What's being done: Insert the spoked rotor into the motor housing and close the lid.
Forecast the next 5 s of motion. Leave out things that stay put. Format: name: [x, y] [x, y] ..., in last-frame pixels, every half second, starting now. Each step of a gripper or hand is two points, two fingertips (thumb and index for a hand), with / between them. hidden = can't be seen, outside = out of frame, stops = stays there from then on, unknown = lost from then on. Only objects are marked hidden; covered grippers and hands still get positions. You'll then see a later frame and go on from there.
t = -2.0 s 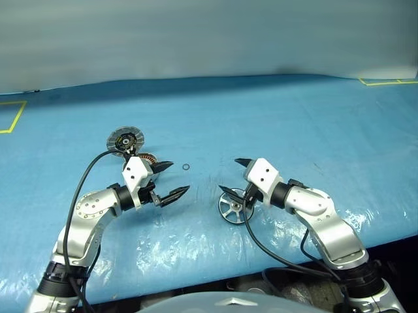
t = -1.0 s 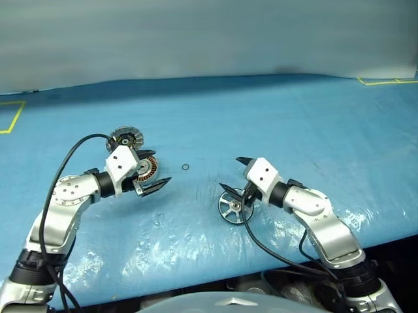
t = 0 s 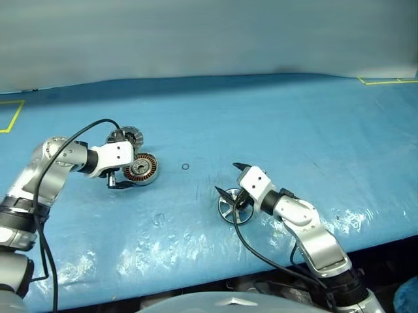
motor housing with copper coils: [141, 169] [141, 169] [141, 169] [141, 169] [144, 169] [165, 186] [170, 194] [168, 200] [171, 196] stops
round ribbed motor lid: [125, 142] [125, 142] [125, 141] [125, 141] [123, 143] [148, 158] [158, 165] [157, 169] [156, 166] stops
left gripper: [133, 155]/[138, 184] [141, 156]/[146, 187] [136, 157]/[142, 187] [139, 160]/[144, 193] [143, 160]/[145, 187] [164, 176]/[162, 203] [170, 185]/[166, 212] [169, 190]/[162, 218] [170, 187]/[164, 220] [167, 182]/[165, 215] [161, 180]/[160, 211]
right gripper: [233, 164]/[214, 186] [236, 165]/[217, 187] [237, 166]/[219, 188] [238, 166]/[219, 188] [238, 167]/[219, 189] [239, 168]/[220, 189] [241, 167]/[222, 188] [242, 168]/[222, 188] [241, 167]/[221, 188] stops
human hand: outside outside outside outside [411, 276]/[406, 269] [403, 257]/[400, 248] [397, 250]/[395, 240] [391, 248]/[391, 237] [391, 248]/[390, 237] [334, 223]/[333, 217] [193, 164]/[192, 168]

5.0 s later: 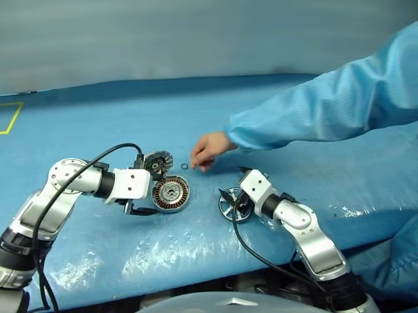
motor housing with copper coils: [172, 194] [195, 169] [219, 143] [222, 154] [222, 157] [223, 158] [223, 159] [220, 168] [210, 194] stops
round ribbed motor lid: [156, 165] [191, 141] [226, 116] [225, 124] [225, 127] [225, 129] [225, 131] [224, 143] [212, 165] [207, 166] [202, 166]
spoked rotor: [236, 205] [236, 205] [236, 205] [238, 205] [239, 205] [240, 205] [240, 205] [241, 205] [244, 206] stops
left gripper: [161, 180]/[160, 211] [163, 181]/[161, 211] [165, 181]/[162, 211] [167, 178]/[169, 206] [169, 177]/[178, 200] [170, 177]/[183, 199] [172, 177]/[185, 198] stops
right gripper: [238, 168]/[218, 188] [236, 167]/[218, 189] [235, 167]/[217, 189] [231, 160]/[218, 183] [225, 151]/[217, 177] [221, 151]/[217, 179] [222, 152]/[219, 178] [219, 158]/[218, 183] [208, 185]/[210, 209] [206, 184]/[208, 213] [204, 184]/[205, 216]
human hand: [193, 164]/[192, 168] [212, 153]/[212, 159] [231, 142]/[233, 149] outside outside outside outside outside outside outside outside

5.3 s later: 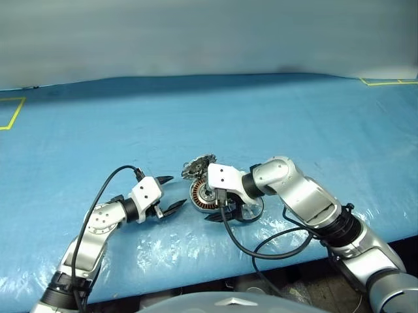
small black ring washer: [185, 167] [185, 167] [185, 167] hidden hidden hidden hidden [177, 164] stops
left gripper: [174, 177]/[187, 199] [171, 170]/[186, 190] [164, 157]/[181, 172] [172, 153]/[187, 169] [185, 151]/[195, 168] [186, 156]/[193, 166] [185, 159]/[188, 163] [177, 160]/[182, 164] [168, 158]/[178, 167] [162, 157]/[178, 170] [168, 157]/[179, 166]
right gripper: [203, 183]/[204, 218] [222, 170]/[215, 202] [244, 173]/[227, 197] [250, 176]/[231, 196] [254, 177]/[233, 196] [253, 175]/[232, 195] [253, 175]/[232, 195] [251, 176]/[231, 196] [247, 175]/[228, 196] stops

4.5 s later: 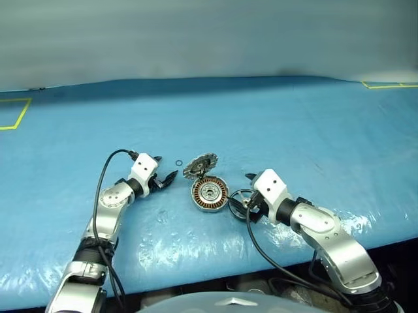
small black ring washer: [178, 163] [177, 162] [176, 160] [174, 159] [174, 159] [174, 159] [174, 159] [173, 160] [171, 161] [170, 161] [166, 167]
left gripper: [162, 157]/[178, 170] [168, 157]/[179, 166] [175, 157]/[180, 161] [175, 158]/[177, 160] [164, 158]/[167, 161] [161, 151]/[175, 164] [171, 147]/[188, 162] [172, 149]/[187, 162] [170, 153]/[182, 162] [171, 156]/[178, 162] [168, 163]/[174, 168]

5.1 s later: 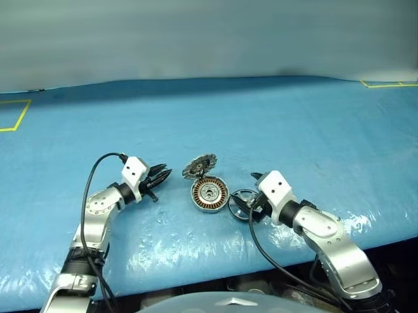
round ribbed motor lid: [199, 166] [199, 166] [201, 166] [205, 166] [205, 164] [207, 164] [207, 164] [207, 165] [205, 162] [204, 159] [204, 159]
small black ring washer: [165, 169] [176, 197] [205, 193] [213, 191] [214, 191] [213, 192] [213, 192] [210, 192] stops
left gripper: [167, 165]/[172, 170] [182, 190]/[185, 199] [206, 188]/[209, 197] [217, 186]/[218, 195] [218, 186]/[219, 195] [216, 183]/[218, 194] [217, 182]/[219, 194] [215, 177]/[219, 198] [202, 179]/[209, 201] [190, 181]/[199, 205] [187, 184]/[198, 205]
right gripper: [251, 173]/[231, 194] [253, 177]/[233, 199] [254, 183]/[234, 205] [257, 186]/[238, 208] [259, 186]/[240, 208] [258, 187]/[239, 209] [258, 187]/[239, 209] [259, 187]/[240, 208] [235, 187]/[225, 199] [211, 186]/[211, 190] [207, 187]/[207, 190]

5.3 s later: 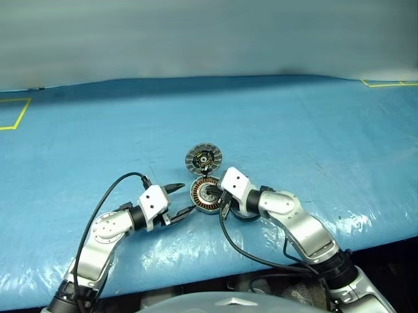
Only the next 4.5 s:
spoked rotor: [248, 205] [248, 205] [248, 205] [248, 205] [248, 205] [247, 203] [242, 196] [230, 187] [216, 184] [215, 187]
left gripper: [185, 185]/[197, 205] [188, 183]/[198, 205] [192, 179]/[203, 202] [195, 182]/[206, 205] [198, 187]/[208, 209] [196, 186]/[207, 209] [192, 182]/[203, 204] [188, 181]/[199, 203] [186, 185]/[196, 206] [185, 186]/[196, 208]
right gripper: [206, 188]/[206, 191] [208, 189]/[208, 192] [242, 180]/[241, 183] [249, 183]/[248, 195] [247, 190]/[248, 213] [248, 195]/[245, 209] [243, 191]/[240, 200] [232, 182]/[229, 191] [220, 178]/[216, 189] [219, 181]/[216, 192]

